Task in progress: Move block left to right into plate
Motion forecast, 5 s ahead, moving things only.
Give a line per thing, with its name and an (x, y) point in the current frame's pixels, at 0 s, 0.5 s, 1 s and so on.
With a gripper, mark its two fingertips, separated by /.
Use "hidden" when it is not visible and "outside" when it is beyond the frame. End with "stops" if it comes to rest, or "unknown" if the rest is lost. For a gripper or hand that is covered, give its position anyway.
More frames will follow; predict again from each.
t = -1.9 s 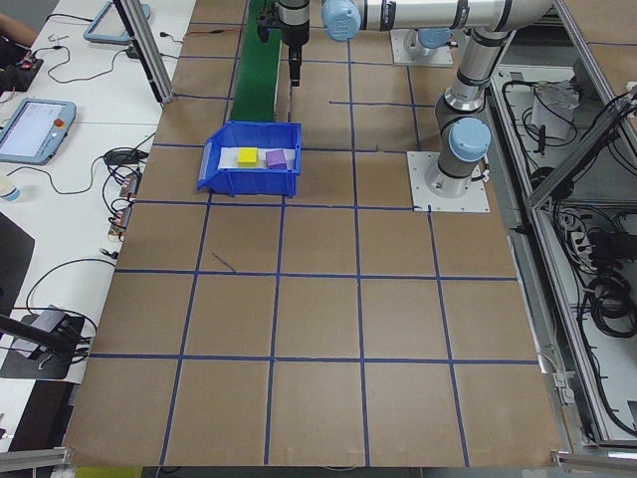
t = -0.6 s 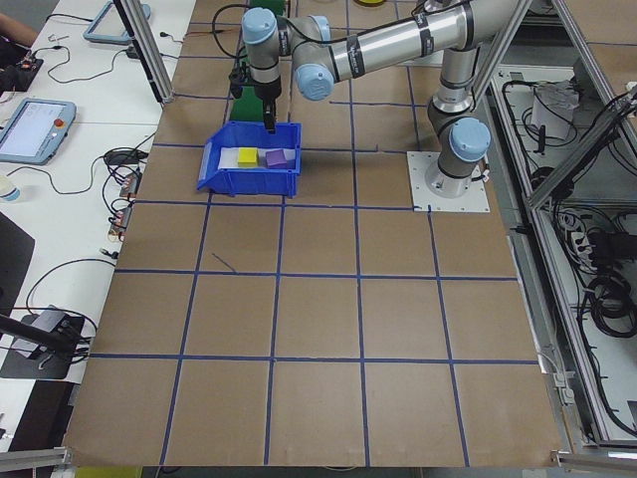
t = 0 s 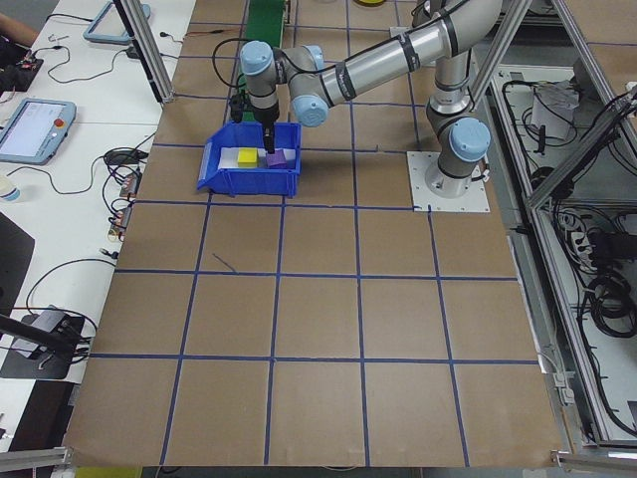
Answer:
purple block: (276, 158) (276, 158) (277, 158) (277, 158) (277, 157) (277, 157) (277, 157) (276, 153) (271, 113) (265, 76) (260, 85)
black gripper: (270, 155)/(270, 145) (271, 163)/(271, 152) (271, 169)/(271, 157) (269, 167)/(269, 156) (267, 165)/(267, 154) (270, 166)/(270, 156) (274, 167)/(274, 157) (277, 163)/(277, 154) (274, 123)/(274, 114) (270, 86)/(271, 77) (264, 92)/(265, 82)

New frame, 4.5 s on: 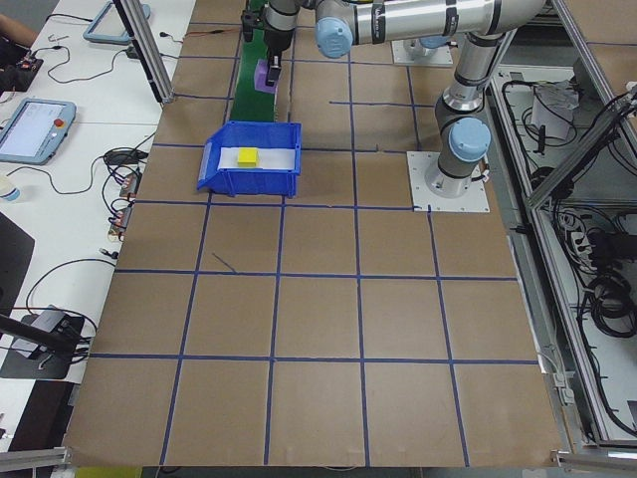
purple block: (266, 76) (261, 84) (255, 93) (251, 100) (252, 94) (254, 89) hidden hidden hidden (257, 65) hidden
yellow block: (248, 157) (248, 157) (248, 157) (248, 157) (248, 157) (248, 157) (248, 157) (246, 143) (243, 123) (239, 103) (243, 98)
black gripper: (271, 86)/(272, 77) (264, 91)/(265, 82) (258, 97)/(259, 87) (252, 104)/(253, 94) (242, 126)/(243, 116) (234, 146)/(235, 136) (237, 161)/(238, 151) (238, 153)/(239, 142) (237, 134)/(239, 123) (237, 114)/(239, 104) (242, 110)/(243, 100)

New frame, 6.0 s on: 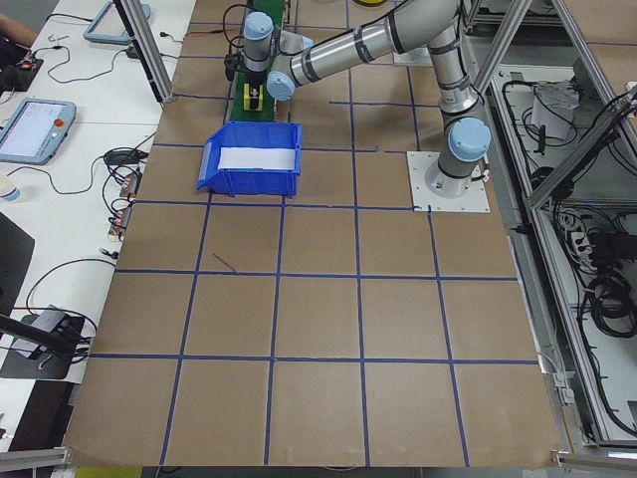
purple block: hidden hidden hidden (261, 33) (262, 28) (262, 24) (262, 20) (263, 16) hidden hidden hidden
yellow block: (253, 98) (251, 96) (252, 91) (253, 85) (254, 78) (254, 73) (255, 68) (256, 63) (257, 57) (257, 51) (258, 45)
black gripper: (254, 109)/(255, 99) (247, 96)/(249, 86) (263, 82)/(264, 72) (279, 80)/(280, 71) (290, 79)/(291, 70) (295, 81)/(296, 72) (298, 83)/(300, 74) stops

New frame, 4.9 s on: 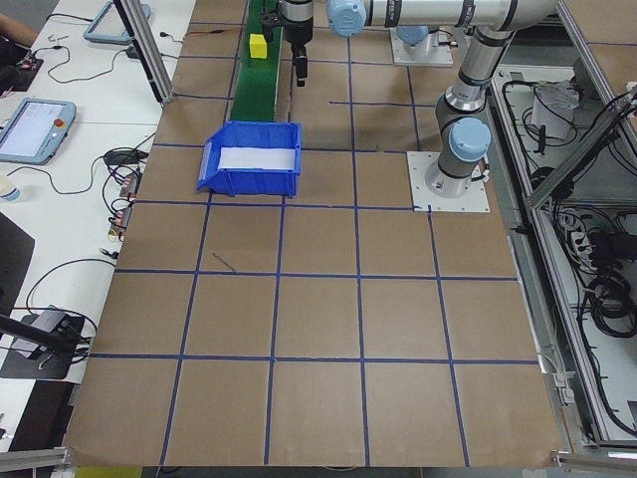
yellow block: (258, 46) (259, 41) (260, 36) (260, 32) (261, 27) (261, 23) (261, 18) (262, 13) hidden hidden hidden

